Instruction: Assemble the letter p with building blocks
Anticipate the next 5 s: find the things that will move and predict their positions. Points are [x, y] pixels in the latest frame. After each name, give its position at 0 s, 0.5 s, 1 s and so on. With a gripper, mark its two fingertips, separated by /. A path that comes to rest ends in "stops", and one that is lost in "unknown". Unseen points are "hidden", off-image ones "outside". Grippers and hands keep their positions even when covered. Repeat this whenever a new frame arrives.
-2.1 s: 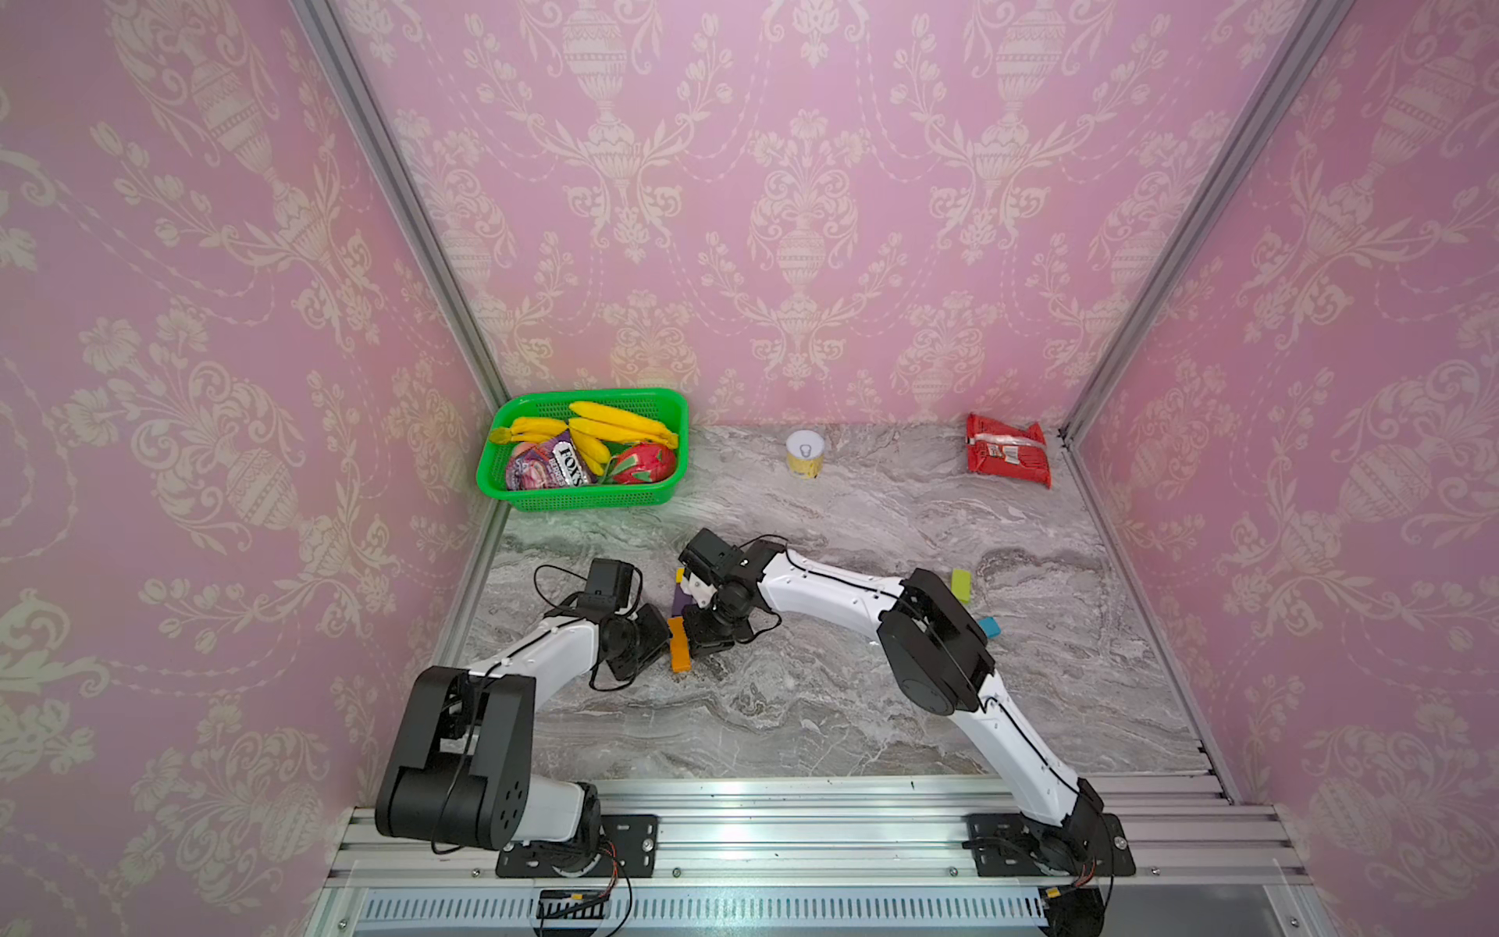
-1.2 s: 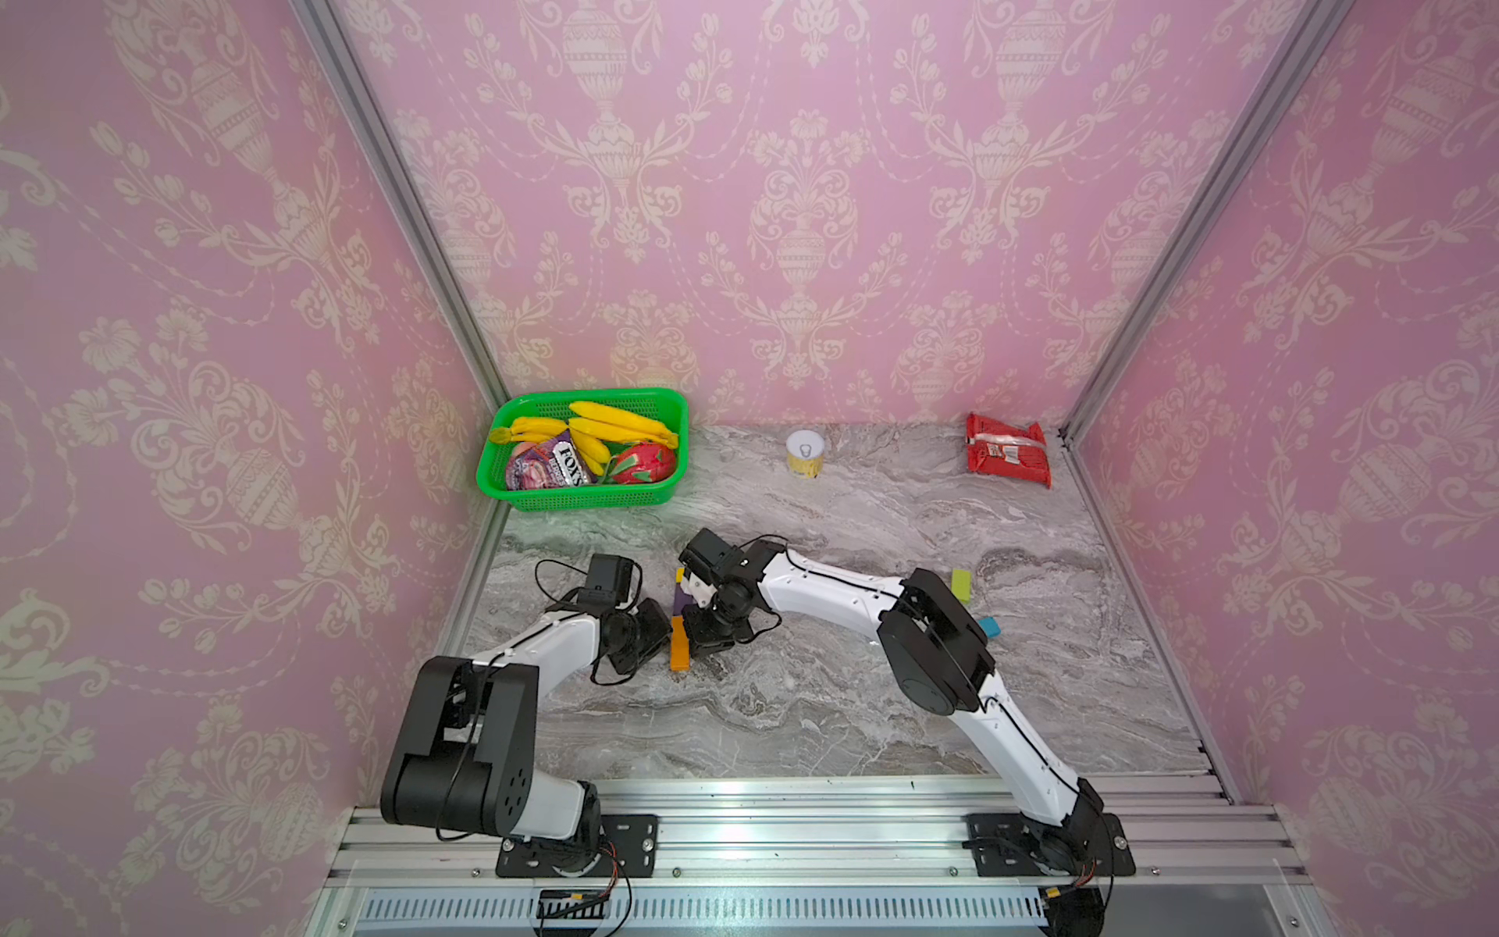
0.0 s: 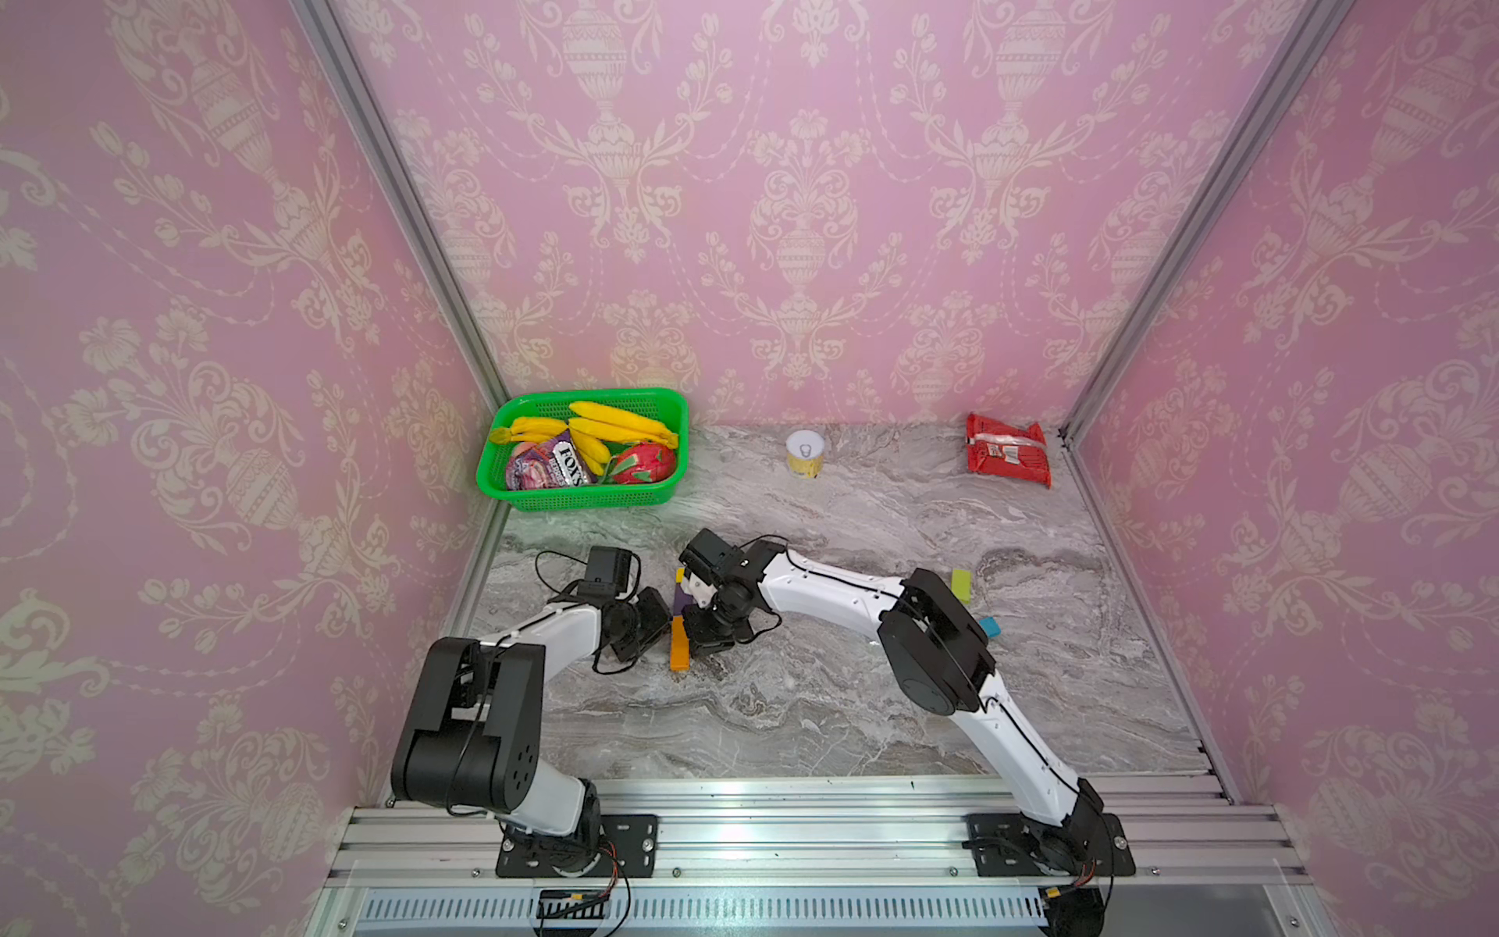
long yellow block: hidden hidden [923, 595] [923, 595] [923, 595] [923, 595] [923, 595] [921, 595] [916, 595] [890, 548] [857, 570]
robot's left gripper: [669, 628]/[669, 628] [669, 627]/[670, 627] [652, 632]/[653, 632] [648, 593]/[660, 583] [714, 572]/[743, 558] [765, 560]/[797, 551] [753, 549]/[787, 543] [749, 546]/[783, 539] [739, 546]/[773, 538] [724, 553]/[758, 545] [700, 561]/[734, 550]
robot's right gripper: [693, 654]/[695, 653] [693, 654]/[696, 653] [702, 636]/[705, 635] [768, 572]/[798, 570] [845, 570]/[897, 575] [901, 579]/[952, 588] [897, 588]/[944, 598] [893, 596]/[932, 605] [905, 598]/[920, 601] [879, 552]/[895, 550] [853, 582]/[862, 570]

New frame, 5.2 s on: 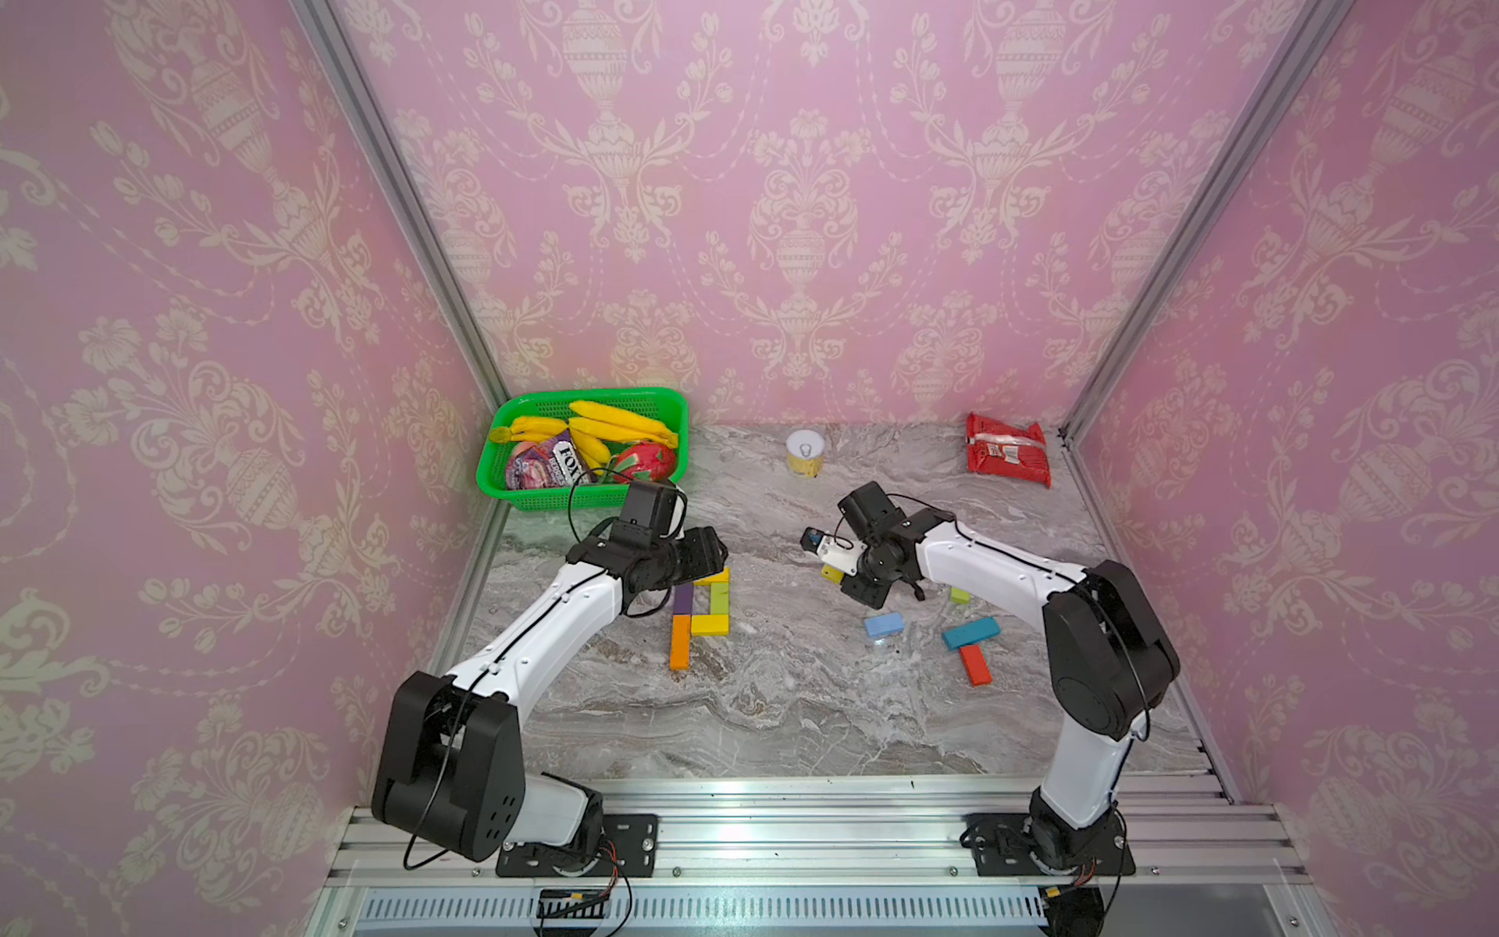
robot's left gripper: [692, 564]/[725, 553] [677, 569]/[711, 557] [677, 571]/[711, 559] [677, 571]/[711, 559] [677, 571]/[711, 559] [677, 571]/[711, 559] [681, 573]/[714, 560] [703, 572]/[736, 561] [773, 589]/[801, 581] [803, 575]/[830, 568] [800, 588]/[827, 580]
robot's right gripper: [851, 590]/[857, 575] [838, 561]/[838, 545] [846, 578]/[843, 563] [853, 580]/[851, 566] [854, 585]/[852, 571] [854, 567]/[856, 519] [821, 502]/[866, 486] [902, 557]/[958, 564] [944, 581]/[994, 597] [943, 581]/[977, 592] [944, 590]/[960, 594]

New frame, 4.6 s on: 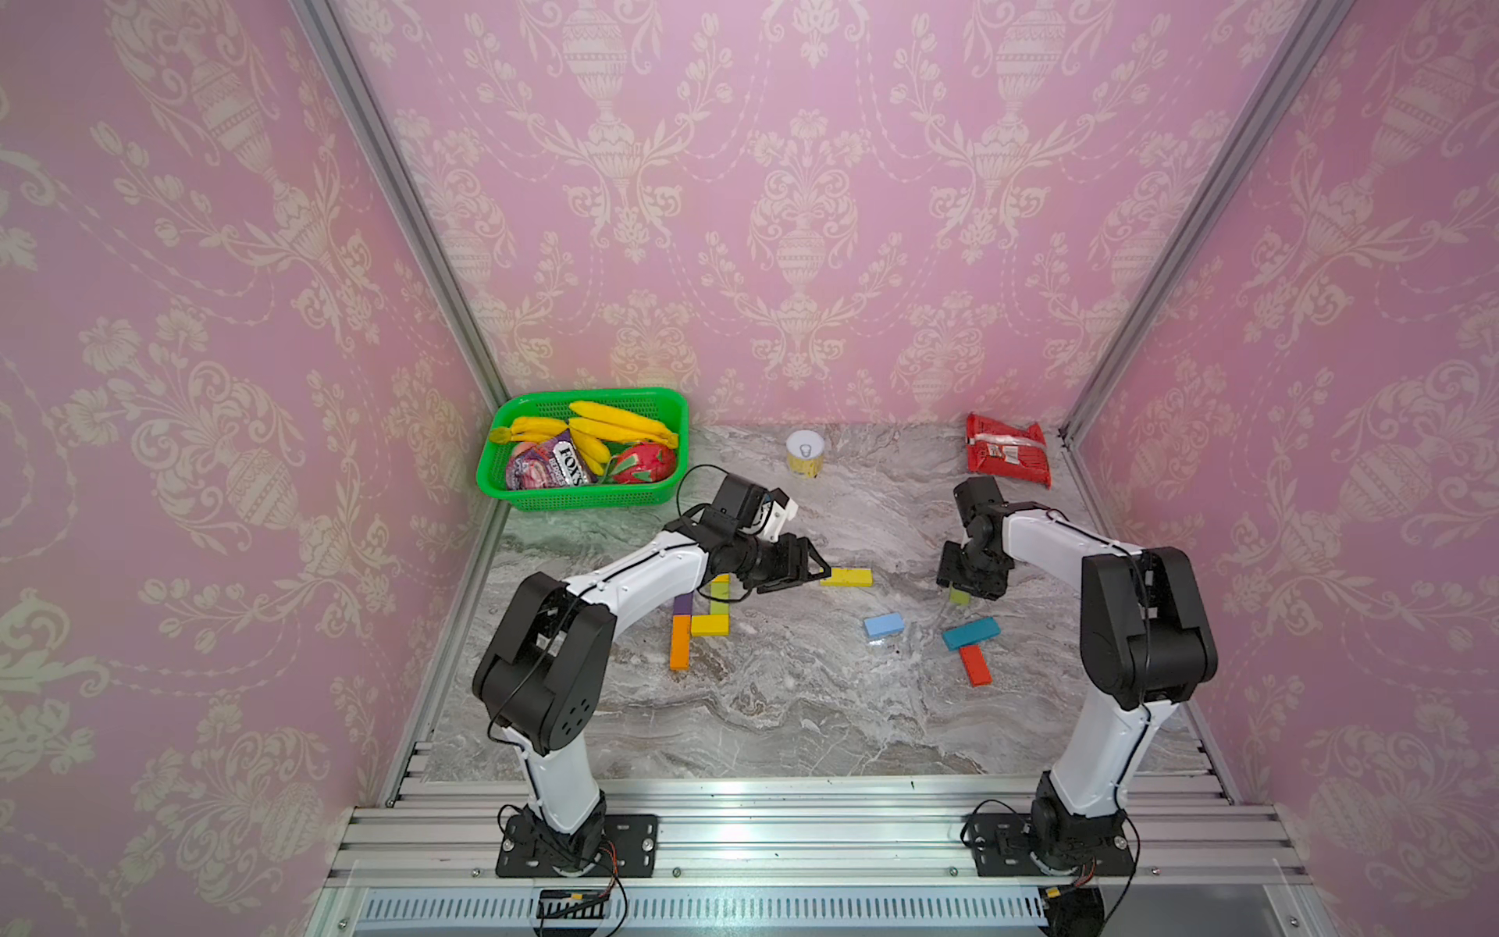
lime green block: [960, 588] [935, 586] [910, 585] [888, 586] [876, 601] stops
robot's left gripper: [803, 580]/[829, 573] [800, 588]/[827, 580] [790, 598]/[818, 590] [787, 595]/[816, 589] [785, 599]/[814, 593] [786, 604]/[815, 597] [809, 618]/[833, 612] [837, 621]/[837, 621] [848, 617]/[848, 616] stops
robot's right gripper: [944, 583]/[972, 592] [933, 589]/[949, 592] [879, 573]/[896, 574] [877, 593]/[894, 594] [871, 610]/[888, 611] [859, 613]/[883, 615] [867, 606]/[904, 609] [896, 613]/[899, 614] [882, 608]/[885, 608] [877, 604]/[880, 604] [874, 597]/[877, 598]

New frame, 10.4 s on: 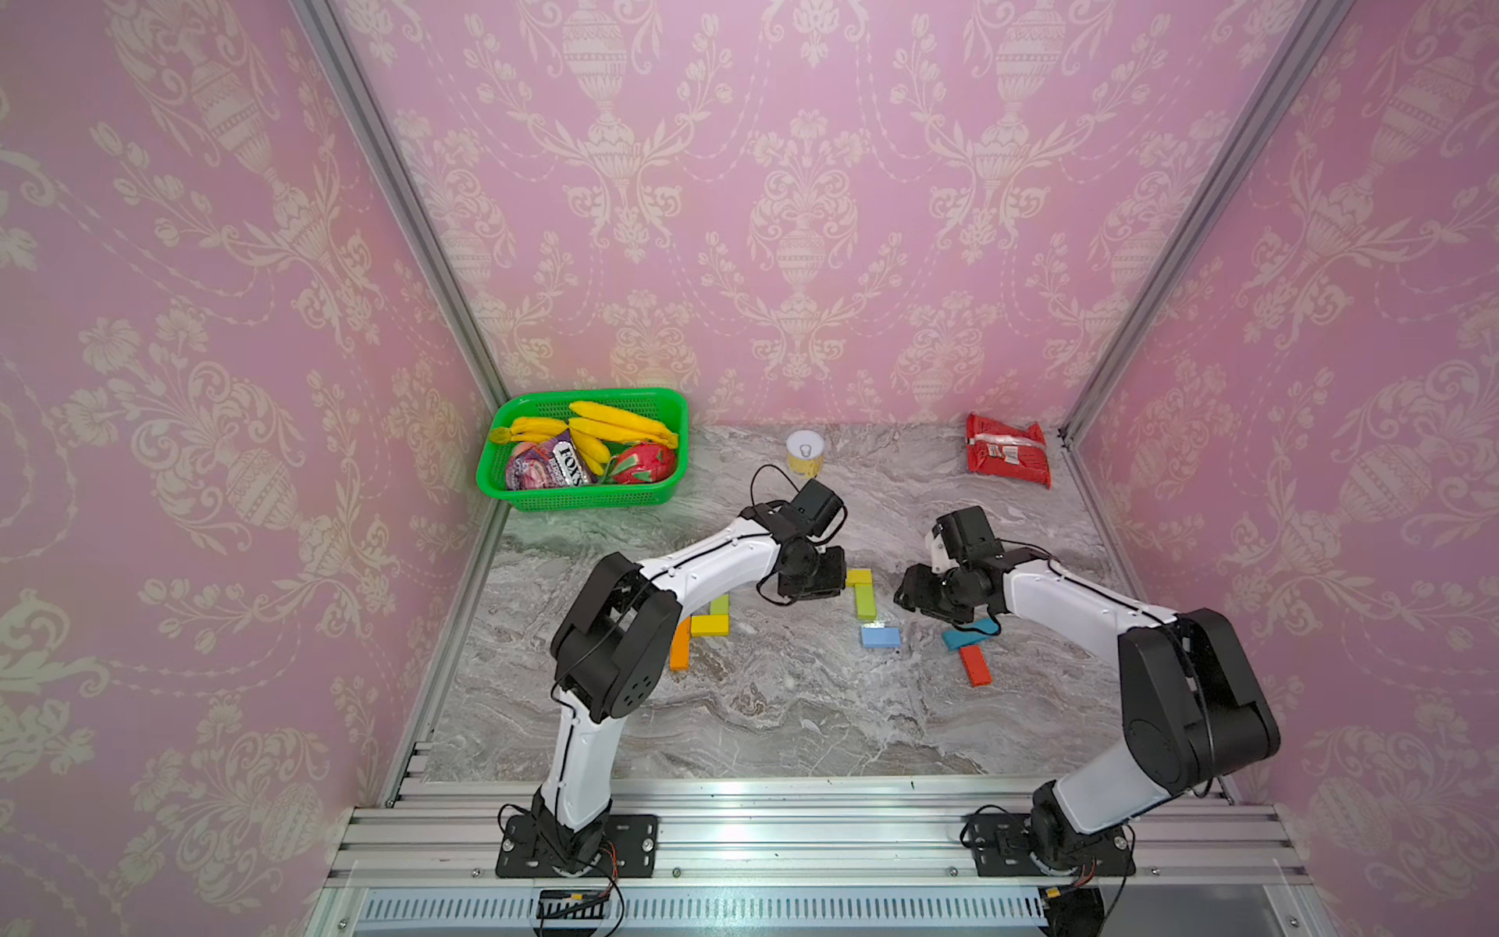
light blue block: [881, 637] [881, 637] hidden hidden hidden hidden hidden [820, 621] stops
robot's left gripper: [830, 593]/[838, 592] [804, 591]/[829, 589] [763, 573]/[787, 568] [753, 569]/[778, 563] [753, 569]/[778, 563] [755, 574]/[779, 567] [738, 575]/[762, 568] [748, 581]/[770, 573] [788, 609]/[793, 608] [798, 630]/[798, 630] [807, 625]/[807, 625]
robot's right gripper: [896, 599]/[923, 607] [879, 640]/[926, 633] [871, 643]/[908, 617] [857, 655]/[886, 629] [867, 657]/[885, 643] [841, 655]/[855, 646] [807, 618]/[823, 615] [804, 617]/[838, 611] [837, 591]/[847, 590] [835, 635]/[838, 635] [831, 632]/[834, 632]

